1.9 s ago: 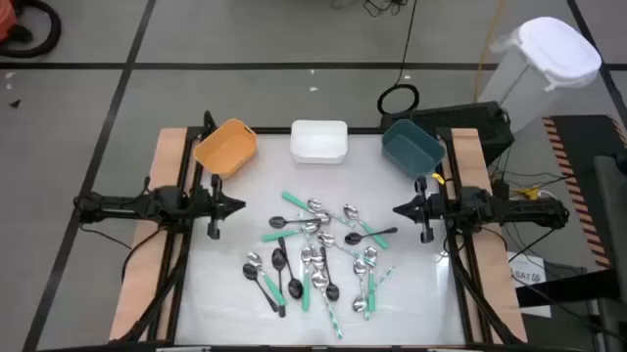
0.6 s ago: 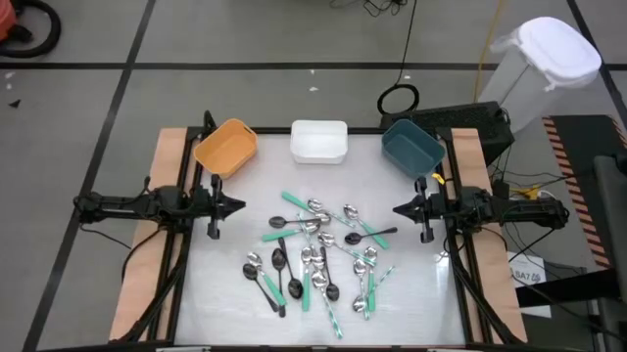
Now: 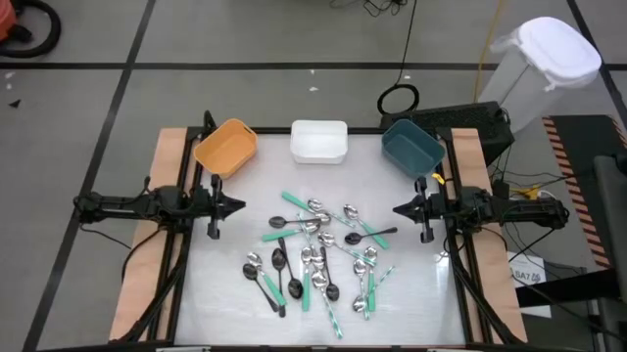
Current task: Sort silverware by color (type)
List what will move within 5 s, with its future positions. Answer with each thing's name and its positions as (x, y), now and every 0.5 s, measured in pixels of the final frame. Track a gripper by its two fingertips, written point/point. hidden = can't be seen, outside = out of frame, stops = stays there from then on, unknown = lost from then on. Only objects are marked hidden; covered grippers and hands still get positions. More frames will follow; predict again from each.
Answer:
spoon with green-and-white patterned handle: (371, 290) (371, 290) (371, 290) (371, 290) (371, 290) (371, 290) (371, 290) (371, 290) (371, 290) (368, 286) (369, 278)
robot's right gripper: (392, 212)/(392, 212) (392, 212)/(392, 212) (394, 212)/(394, 212) (401, 205)/(401, 205) (398, 199)/(398, 199) (392, 228)/(392, 228) (394, 262)/(393, 258) (389, 280)/(386, 266) (390, 280)/(385, 267) (389, 275)/(387, 271) (391, 272)/(390, 270)

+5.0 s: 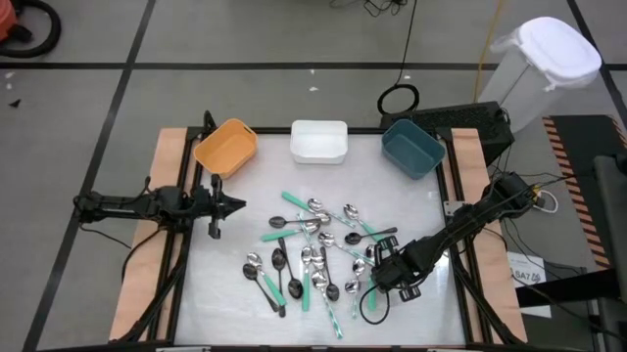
spoon with green-and-white patterned handle: (369, 278) (364, 274) (346, 268) (323, 251) (306, 223) (294, 201) (282, 195) (276, 197) stops
spoon with green-and-white patterned handle: (357, 285) (354, 281) (348, 276) (344, 272) stops
robot's left gripper: (247, 204)/(247, 206) (246, 203)/(246, 205) (246, 203)/(246, 205) (246, 202)/(245, 204) (243, 198)/(243, 202) (245, 194)/(245, 208) (254, 196)/(253, 211) (276, 192)/(276, 215) (290, 193)/(290, 211) (290, 198)/(289, 208) (289, 200)/(289, 202)
robot's right gripper: (391, 272)/(390, 270) (389, 273)/(388, 271) (372, 266)/(371, 264) (343, 251)/(343, 249) (314, 223)/(314, 221) (308, 203)/(308, 201) (284, 198)/(285, 196) (278, 201)/(278, 198) (279, 202)/(279, 200) (282, 201)/(282, 199) (283, 200)/(284, 196)

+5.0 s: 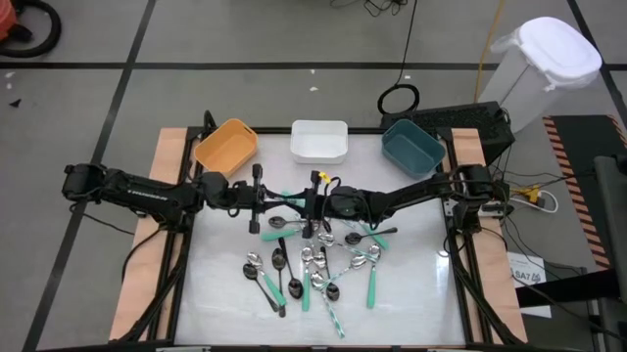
spoon with green-and-white patterned handle: (274, 198) (269, 200) (273, 205) (273, 207) (274, 208) (274, 208) (275, 207) (291, 183) (332, 136) (370, 126) (388, 133)
robot's left gripper: (289, 200)/(289, 202) (285, 203)/(284, 205) (290, 208)/(290, 209) (291, 208)/(291, 210) (291, 208)/(291, 211) (291, 208)/(291, 210) (291, 208)/(291, 210) (297, 184)/(298, 200) (296, 173)/(298, 189) (296, 177)/(299, 193) (296, 179)/(298, 194)
robot's right gripper: (283, 200)/(284, 196) (300, 213)/(301, 200) (295, 217)/(296, 205) (294, 215)/(295, 205) (295, 211)/(295, 209) (294, 215)/(295, 206) (295, 209)/(295, 206) (311, 190)/(311, 187) (358, 144)/(360, 142) (387, 141)/(389, 139) (404, 146)/(406, 145)

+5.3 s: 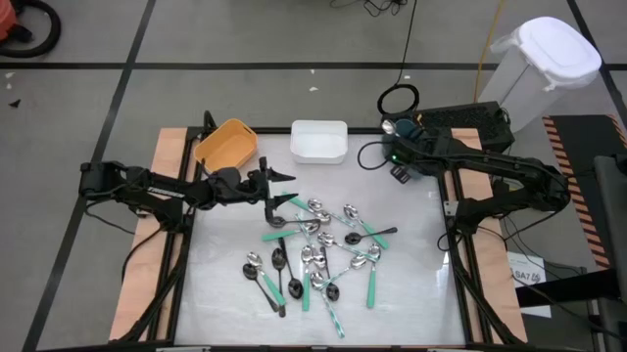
spoon with green-and-white patterned handle: (399, 138) (407, 144) (408, 150) stops
robot's left gripper: (296, 179)/(298, 194) (296, 179)/(298, 194) (296, 179)/(299, 194) (296, 179)/(299, 194) (296, 179)/(299, 194) (296, 179)/(299, 194) (296, 179)/(299, 194) (296, 181)/(298, 196) (298, 193)/(299, 210) (304, 202)/(303, 218) (304, 221)/(302, 237)
robot's right gripper: (414, 150)/(415, 148) (420, 159)/(422, 157) (417, 164)/(419, 162) (416, 164)/(418, 162) (416, 163)/(417, 161) (415, 160)/(418, 157) (411, 159)/(418, 153) (378, 176)/(383, 169) (358, 217)/(360, 208) (344, 254)/(342, 245) (339, 275)/(337, 266)

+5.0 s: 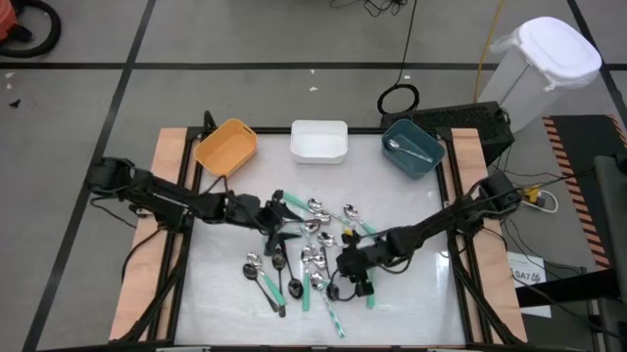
spoon with green-and-white patterned handle: (344, 271) (344, 271) (344, 267) (340, 249) (332, 236) (327, 224) (324, 211) (322, 213) (326, 219) (329, 223) (331, 226)
robot's left gripper: (304, 221)/(302, 237) (309, 239)/(306, 255) (310, 238)/(306, 254) (315, 224)/(312, 241) (317, 219)/(314, 236) (319, 221)/(316, 238) (322, 212)/(321, 230) (321, 208)/(323, 225) (341, 226)/(341, 243) stops
robot's right gripper: (339, 275)/(337, 266) (339, 277)/(338, 269) (336, 276)/(335, 273) (336, 248)/(336, 246) (333, 233)/(333, 232) (324, 223)/(324, 222) (323, 208)/(324, 207) (320, 210)/(321, 209) (316, 216)/(316, 215) (322, 229)/(322, 227) (324, 225)/(324, 224)

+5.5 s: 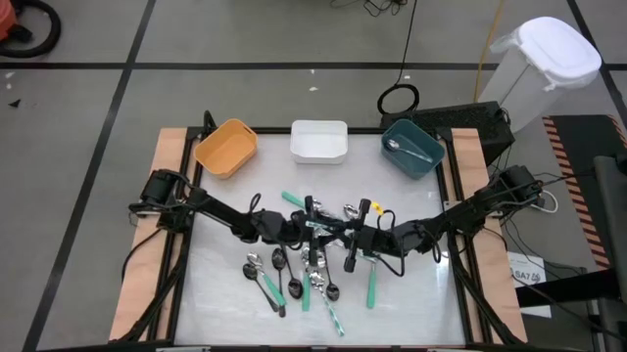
spoon with green-and-white patterned handle: (333, 230) (336, 225) (339, 222) (341, 225) (344, 228) (344, 226) (345, 222) (350, 212) (355, 204) (360, 197) (364, 191)
robot's left gripper: (343, 222)/(345, 234) (344, 227)/(344, 228) (339, 217)/(339, 217) (330, 223)/(330, 224) (330, 224)/(330, 224) (330, 223)/(330, 225) (331, 216)/(331, 225) (335, 199)/(335, 209) (341, 194)/(342, 204) (345, 181)/(346, 191) (347, 184)/(347, 186)
robot's right gripper: (323, 226)/(324, 224) (324, 228)/(326, 222) (343, 221)/(351, 210) (339, 225)/(345, 213) (340, 228)/(342, 220) (343, 223)/(344, 221) (356, 219)/(357, 217) (375, 208)/(376, 206) (388, 201)/(389, 198) (394, 197)/(395, 194) (396, 197)/(397, 194)

